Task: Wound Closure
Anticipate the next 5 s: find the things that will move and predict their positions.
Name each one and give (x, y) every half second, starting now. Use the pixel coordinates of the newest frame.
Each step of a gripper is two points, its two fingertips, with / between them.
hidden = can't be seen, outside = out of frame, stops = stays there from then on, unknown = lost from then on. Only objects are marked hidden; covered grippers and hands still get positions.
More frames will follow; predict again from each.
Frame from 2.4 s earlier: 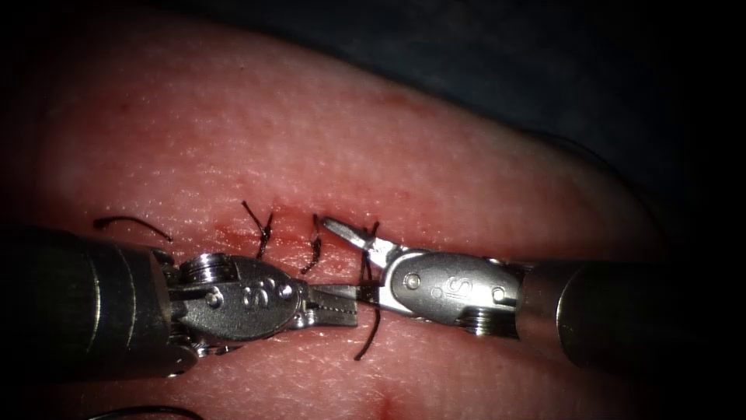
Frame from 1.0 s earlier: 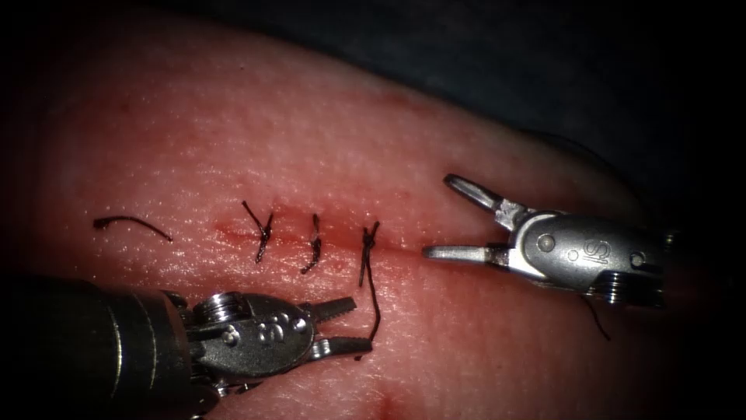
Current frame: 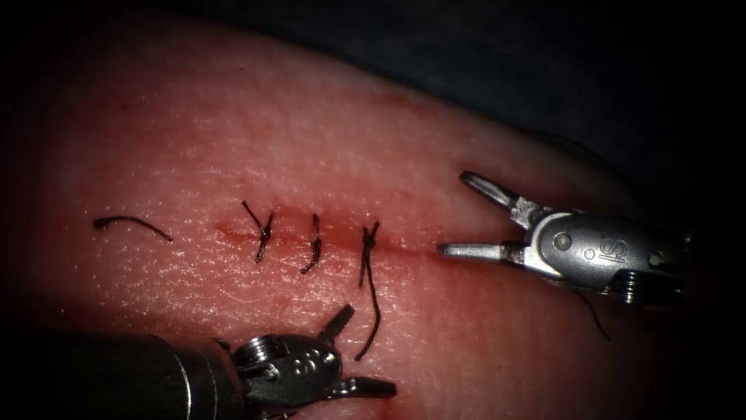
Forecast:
short black suture piece: (372, 317) (370, 311) (369, 305) (367, 301) (363, 301) (361, 301) (358, 302) (353, 304) (343, 308) (333, 311) (376, 317)
left gripper: (351, 307)/(396, 390) (358, 309)/(387, 362) (364, 311)/(377, 335) (368, 308)/(374, 322) (366, 306)/(375, 319) (363, 308)/(373, 321) (360, 310)/(371, 324) (356, 313)/(368, 327) (347, 316)/(356, 330) (338, 319)/(344, 334) (380, 324)/(384, 338)
right gripper: (462, 175)/(438, 249) (447, 195)/(428, 269) (432, 215)/(418, 289) (400, 231)/(391, 304) (343, 245)/(341, 315) (313, 241)/(316, 309) (298, 244)/(298, 295) (295, 247)/(290, 285) (331, 238)/(323, 290) (367, 229)/(355, 295) (436, 216)/(421, 289)

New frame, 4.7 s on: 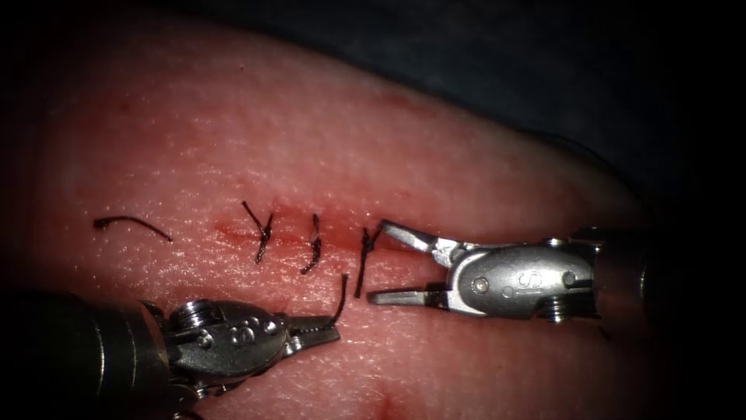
short black suture piece: (329, 313) (407, 320) (485, 327) (515, 340) (516, 344) (523, 340) stops
left gripper: (335, 320)/(339, 335) (410, 326)/(414, 341) (486, 333)/(490, 347) (498, 323)/(518, 366) (457, 315)/(485, 373) (442, 326)/(460, 396) (369, 290)/(373, 392) (241, 219)/(233, 355) (188, 206)/(174, 333) (177, 215)/(156, 326) (180, 273)/(158, 363)
right gripper: (381, 225)/(368, 297) (472, 209)/(456, 284) (563, 193)/(543, 270) (587, 189)/(565, 267) (577, 191)/(555, 269) (576, 191)/(554, 270) (572, 193)/(550, 271) (564, 197)/(543, 275) stops

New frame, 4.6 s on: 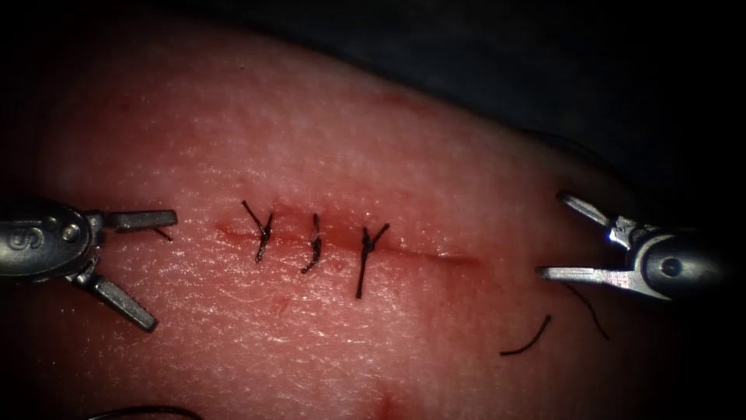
curved suture needle: (145, 413) (145, 413) (145, 413) (188, 365) (231, 316) (284, 267) (375, 211) (411, 185) (438, 200) (454, 227) (457, 236)
left gripper: (176, 217)/(154, 325) (181, 286)/(159, 373) (186, 356)/(163, 418) (254, 315)/(236, 366) (321, 275)/(310, 312) (390, 231)/(385, 257) (472, 173)/(469, 198) (511, 126)/(511, 153) (549, 119)/(549, 150) (577, 139)/(574, 173) (584, 155)/(579, 191)
right gripper: (559, 195)/(540, 273) (559, 196)/(540, 274) (559, 197)/(540, 275) (560, 198)/(539, 276) (560, 199)/(539, 277) (561, 201)/(539, 279) (562, 210)/(539, 289) (537, 231)/(515, 302) (481, 238)/(464, 303) (439, 220)/(428, 289) (435, 209)/(428, 260)

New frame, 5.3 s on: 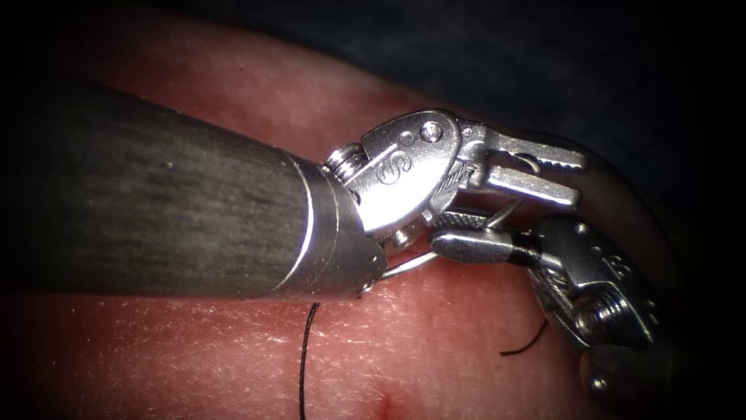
curved suture needle: (458, 233) (478, 275) (476, 254) (465, 243) (445, 233) (441, 243) (457, 266) (447, 253) (453, 218) (477, 147) (476, 72)
left gripper: (585, 161)/(577, 198) (515, 98)/(486, 199) (447, 133)/(424, 220) (452, 85)/(415, 234) (469, 78)/(420, 238) (471, 132)/(444, 201) (465, 165)/(450, 194) (451, 153)/(436, 181) (437, 120)/(428, 150) (431, 64)/(433, 92) (400, 47)/(407, 56)
right gripper: (435, 218)/(431, 243) (455, 265)/(455, 286) (458, 271)/(457, 284) (450, 273)/(448, 281) (428, 267)/(427, 273) (423, 276)/(422, 282) (421, 271)/(418, 279) (449, 208)/(432, 237) (473, 181)/(460, 222) (443, 217)/(429, 286) (330, 335)/(302, 407)

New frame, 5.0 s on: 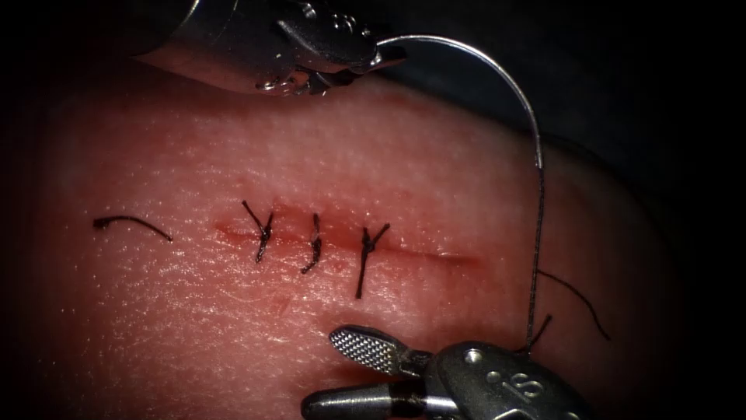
curved suture needle: (476, 72) (402, 68) (410, 126) (413, 130) (416, 135) (414, 139) (409, 143) (417, 150) (429, 165) (442, 180) (464, 191)
left gripper: (400, 47)/(407, 56) (351, 77)/(358, 83) (373, 153)/(379, 159) (391, 165)/(397, 169) (410, 176)/(416, 180) (422, 188)/(428, 192) (418, 195)/(423, 199) (419, 197)/(428, 208) (399, 192)/(422, 231) (379, 186)/(417, 254) (357, 186)/(399, 270)
right gripper: (330, 335)/(302, 407) (435, 309)/(397, 360) (542, 195)/(505, 240) (507, 151)/(463, 196) (473, 107)/(421, 152) (449, 77)/(393, 124) (452, 76)/(399, 121) (440, 84)/(399, 124) (444, 101)/(415, 133) (449, 118)/(431, 142) (469, 131)/(458, 149)

